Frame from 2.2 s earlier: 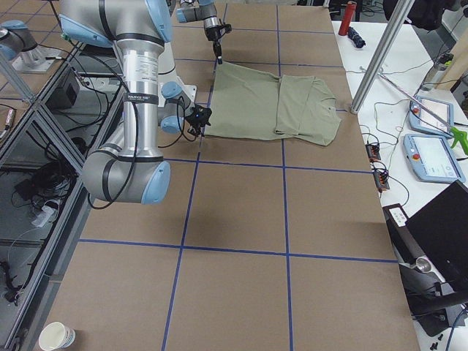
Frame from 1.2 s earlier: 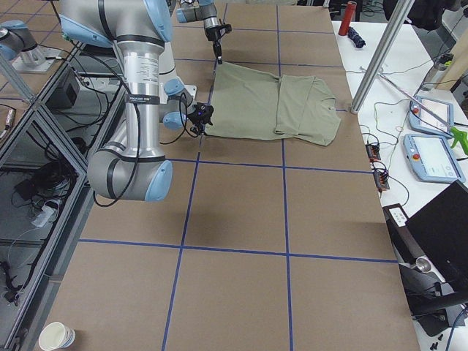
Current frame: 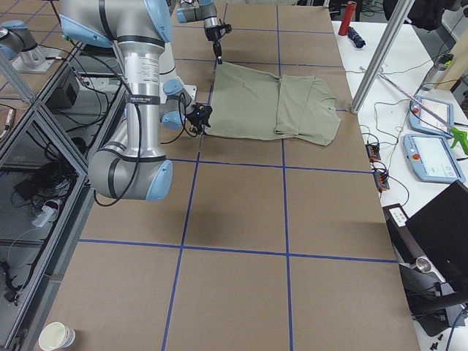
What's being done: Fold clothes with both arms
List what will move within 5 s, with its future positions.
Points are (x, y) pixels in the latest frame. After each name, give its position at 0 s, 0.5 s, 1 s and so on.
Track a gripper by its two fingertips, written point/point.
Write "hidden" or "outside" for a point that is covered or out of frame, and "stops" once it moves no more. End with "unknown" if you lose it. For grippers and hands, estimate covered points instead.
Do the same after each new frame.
olive green shirt: (269, 103) (269, 103) (263, 102) (256, 101) (258, 101) (263, 103) (268, 104) stops
robot's left gripper: (221, 66)/(221, 66) (220, 66)/(220, 66) (210, 53)/(210, 53) (205, 34)/(205, 33) (245, 52)/(245, 52) (276, 45)/(276, 46) (288, 57)/(288, 57) (283, 68)/(283, 68) (281, 68)/(281, 69) (265, 56)/(264, 61) (249, 66)/(250, 69)
robot's right gripper: (209, 127)/(205, 135) (210, 129)/(209, 130) (205, 107)/(204, 108) (208, 85)/(208, 86) (247, 97)/(247, 97) (276, 101)/(276, 101) (294, 112)/(294, 113) (302, 124)/(302, 125) (303, 125)/(303, 129) (304, 115)/(304, 126) (303, 115)/(304, 127)

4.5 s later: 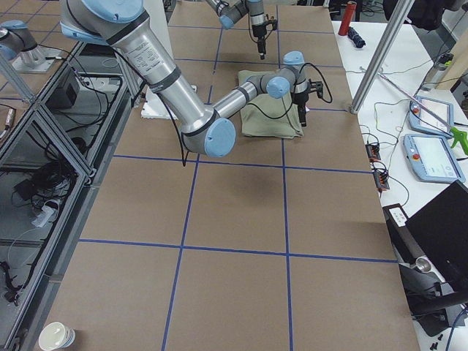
olive green shirt: (269, 105) (269, 105) (269, 105) (269, 105) (269, 105) (269, 104) (268, 102) (271, 98) (278, 87) (284, 84) (288, 83)
robot's left gripper: (264, 56)/(262, 61) (248, 66)/(249, 69) (247, 72)/(249, 74) (245, 73)/(247, 76) (243, 74)/(245, 77) (241, 76)/(242, 78) (241, 77)/(241, 77) (254, 66)/(254, 67) (288, 60)/(288, 60) (314, 57)/(314, 58) (314, 49)/(311, 55)
robot's right gripper: (304, 115)/(304, 126) (303, 115)/(304, 127) (303, 116)/(303, 128) (303, 117)/(303, 129) (303, 117)/(303, 129) (302, 117)/(303, 129) (302, 117)/(303, 129) (302, 117)/(303, 129) (302, 117)/(303, 129) (302, 114)/(303, 126) (302, 99)/(300, 112)

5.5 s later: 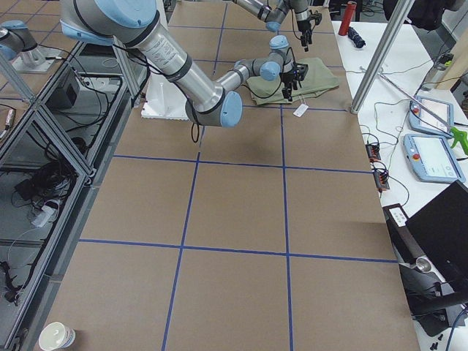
olive green shirt: (293, 82) (293, 82) (293, 82) (293, 82) (293, 82) (293, 82) (293, 82) (293, 82) (291, 84) (283, 92) (275, 100)
robot's right gripper: (296, 91)/(291, 101) (290, 95)/(286, 104) (289, 96)/(285, 104) (288, 97)/(285, 105) (287, 98)/(284, 105) (287, 99)/(285, 105) (286, 99)/(284, 105) (286, 101)/(285, 103) (284, 99)/(284, 99) (272, 106)/(272, 106) (253, 115)/(253, 115)

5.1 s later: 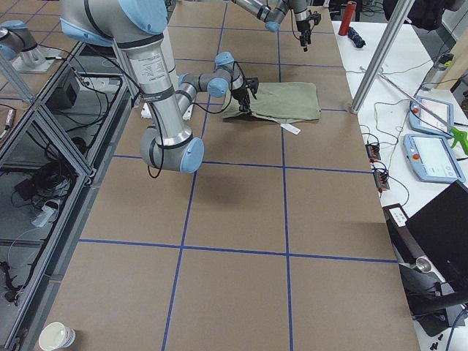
robot's left gripper: (309, 46)/(305, 53) (309, 45)/(305, 52) (293, 50)/(291, 53) (254, 61)/(254, 61) (234, 75)/(237, 76) (228, 81)/(232, 82) (228, 83)/(231, 84) (228, 84)/(230, 85) stops
robot's right gripper: (251, 115)/(251, 115) (245, 114)/(244, 118) (249, 102)/(247, 114) (248, 96)/(244, 111) (248, 96)/(244, 111) (248, 95)/(244, 110) (248, 95)/(244, 110) (247, 98)/(243, 112) (244, 101)/(236, 114) (239, 103)/(229, 114) (233, 105)/(223, 115)

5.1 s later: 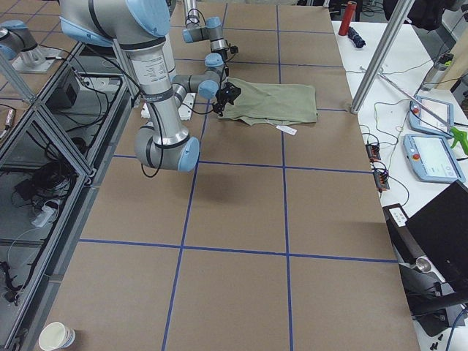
olive green shirt: (268, 102) (268, 102) (268, 102) (268, 102) (268, 102) (264, 100) (259, 98) stops
robot's left gripper: (226, 85)/(227, 85) (226, 85)/(226, 85) (226, 86)/(226, 86) (226, 86)/(226, 86) (226, 86)/(226, 86) (226, 86)/(226, 86) (219, 73)/(219, 73) (209, 56)/(210, 56) (242, 64)/(242, 64) (268, 71)/(268, 72) (274, 77)/(274, 78)
robot's right gripper: (232, 106)/(222, 116) (231, 107)/(222, 117) (232, 109)/(223, 117) (232, 109)/(223, 116) (231, 110)/(225, 114) (229, 111)/(228, 112) (226, 98)/(224, 99) (219, 86)/(218, 87) (247, 96)/(246, 98) (269, 104)/(268, 105) (274, 107)/(273, 108)

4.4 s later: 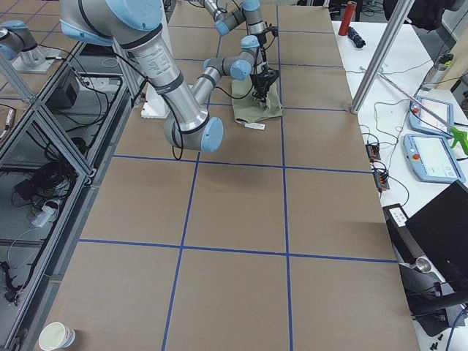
olive green shirt: (257, 99) (258, 99) (260, 99) (260, 99) (260, 99) (262, 99) (265, 100) stops
robot's left gripper: (265, 70)/(265, 70) (274, 77)/(274, 77) (274, 75)/(274, 78) (278, 63)/(276, 68) (278, 62)/(276, 67) (278, 62)/(276, 67) (278, 62)/(276, 67) (278, 62)/(276, 67) (280, 54)/(278, 59) (288, 12)/(283, 20) outside
robot's right gripper: (266, 102)/(265, 103) (274, 107)/(273, 108) (277, 100)/(274, 106) (270, 82)/(264, 94) (258, 94)/(255, 104) (271, 103)/(268, 113) (299, 115)/(298, 123) (307, 107)/(306, 116) (316, 102)/(315, 114) (326, 120)/(333, 135) (313, 169)/(324, 189)

